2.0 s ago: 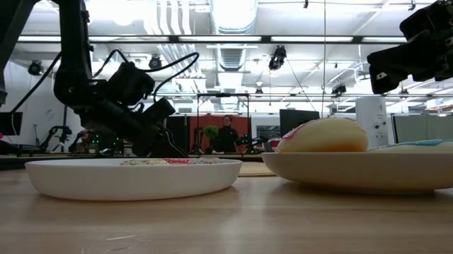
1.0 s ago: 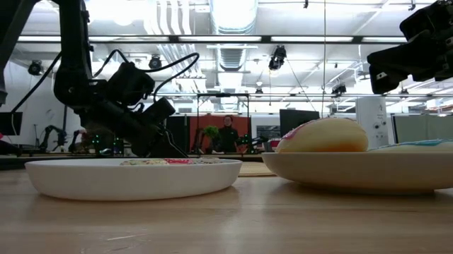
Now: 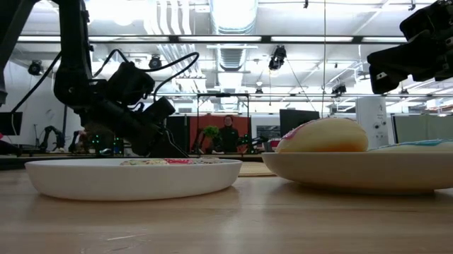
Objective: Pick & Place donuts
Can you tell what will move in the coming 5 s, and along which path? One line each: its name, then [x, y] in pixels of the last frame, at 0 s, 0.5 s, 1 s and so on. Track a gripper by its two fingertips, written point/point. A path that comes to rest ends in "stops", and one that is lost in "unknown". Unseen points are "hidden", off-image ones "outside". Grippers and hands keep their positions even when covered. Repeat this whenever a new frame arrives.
blue frosted donut: hidden hidden hidden [190, 136] [179, 126] [157, 131] [135, 139] [110, 141] [85, 141] [83, 145] [82, 149]
robot's left gripper: [191, 159]/[190, 162] [191, 159]/[190, 162] [195, 150]/[194, 152] [193, 133]/[191, 133] [187, 122]/[178, 121] [166, 125]/[148, 125] [147, 134]/[125, 135] [127, 133]/[95, 132] [100, 130]/[57, 129] [98, 139]/[53, 139] [101, 140]/[57, 140]

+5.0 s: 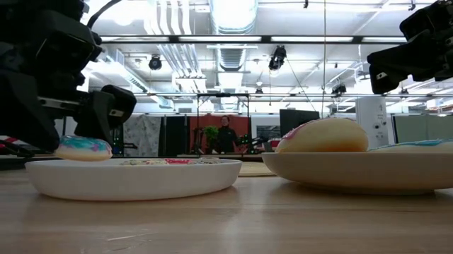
blue frosted donut: [82, 149] [86, 149] [89, 150] [91, 153] [89, 159] [88, 162] [82, 174] stops
robot's left gripper: [101, 140]/[57, 140] [102, 140]/[59, 140] [104, 137]/[61, 137] [108, 146]/[66, 146] [106, 155]/[64, 156] [109, 156]/[60, 156] [113, 148]/[62, 148] [153, 108]/[123, 105] [190, 83]/[178, 81] [194, 99]/[192, 99] [193, 127]/[195, 127]

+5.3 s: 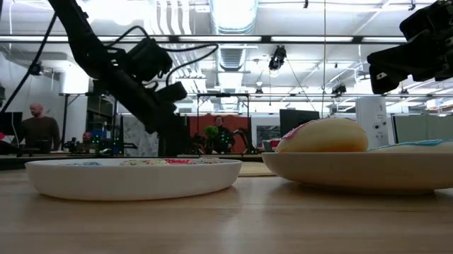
robot's left gripper: [192, 145]/[194, 146] [186, 144]/[190, 145] [186, 145]/[189, 145] [190, 150]/[193, 151] [196, 158]/[200, 159] [204, 155]/[208, 156] [208, 157]/[212, 158] [209, 158]/[213, 158] [209, 158]/[212, 159] [210, 155]/[213, 156] [213, 152]/[215, 153]

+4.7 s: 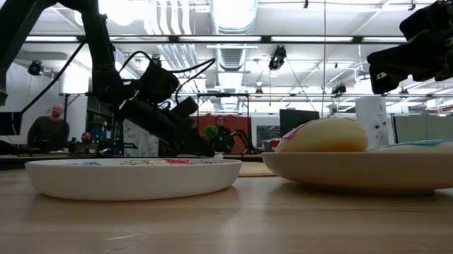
chocolate sprinkled donut: [211, 158] [212, 153] [205, 136] [173, 131] [131, 121] [122, 132] [128, 149] [125, 162] [123, 166] [122, 169] [122, 169]
robot's left gripper: [211, 153]/[214, 154] [213, 149]/[216, 149] [208, 132]/[208, 131] [180, 125]/[170, 123] [146, 114]/[122, 109] [138, 125]/[113, 120] [142, 141]/[118, 139] [138, 158]/[114, 157] [140, 159]/[112, 157] [142, 152]/[113, 150] [148, 99]/[120, 89]

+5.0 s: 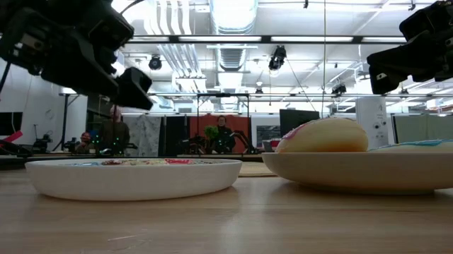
robot's left gripper: [148, 99]/[120, 89] [146, 91]/[129, 85] [145, 86]/[143, 85] [135, 70]/[135, 70] [120, 72]/[120, 72] [115, 60]/[115, 60] [106, 57]/[106, 57] [102, 59]/[102, 59] [101, 59]/[101, 59] [102, 61]/[102, 61] [104, 61]/[104, 61]

